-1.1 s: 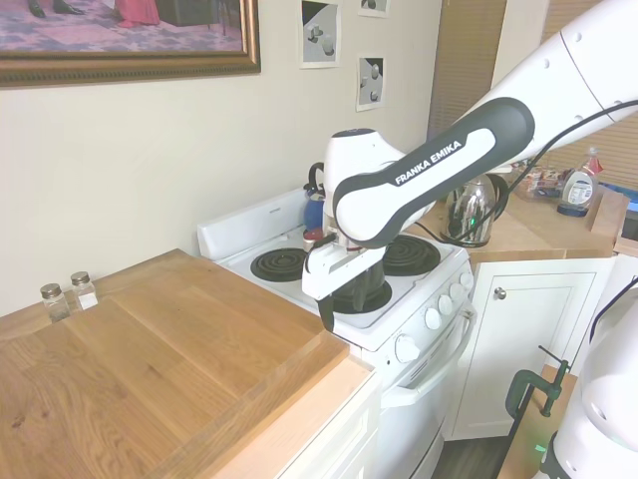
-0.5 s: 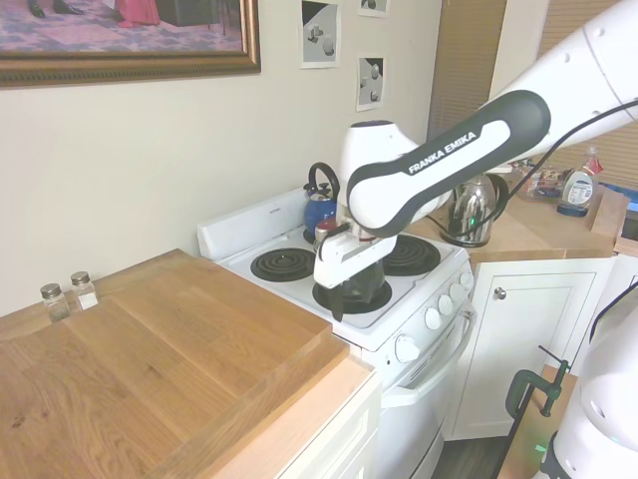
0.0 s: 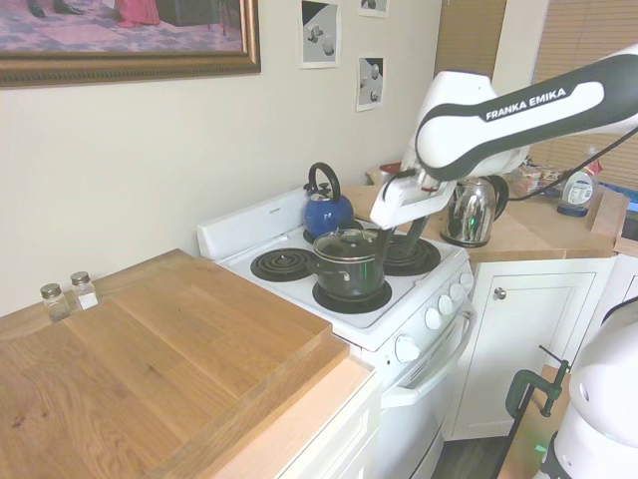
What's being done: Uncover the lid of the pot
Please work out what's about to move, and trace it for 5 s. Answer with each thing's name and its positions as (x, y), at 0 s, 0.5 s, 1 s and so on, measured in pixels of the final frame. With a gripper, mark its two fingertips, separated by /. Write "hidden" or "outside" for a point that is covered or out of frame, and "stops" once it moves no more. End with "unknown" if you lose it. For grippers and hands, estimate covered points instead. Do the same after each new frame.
glass pot lid: (350, 244) (350, 244) (350, 244) (350, 244) (350, 244) (346, 239) (341, 231) (334, 224) (288, 234) (228, 242) (208, 269)
robot gripper: (379, 264)/(407, 252) (357, 246)/(384, 236) (344, 233)/(368, 226) (346, 230)/(361, 226) (347, 231)/(355, 229) (344, 224)/(351, 223) (340, 215)/(347, 213) (333, 206)/(340, 205) (284, 216)/(292, 213) (222, 226)/(230, 223) (199, 255)/(208, 252)

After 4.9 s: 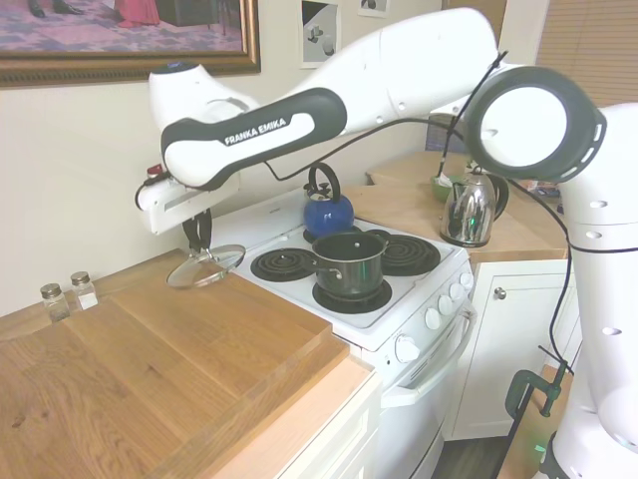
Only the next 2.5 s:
glass pot lid: (206, 266) (217, 282) (215, 294) stops
robot gripper: (197, 252)/(206, 249) (208, 270)/(215, 267) (212, 283)/(219, 279) (213, 287)/(220, 283) stops

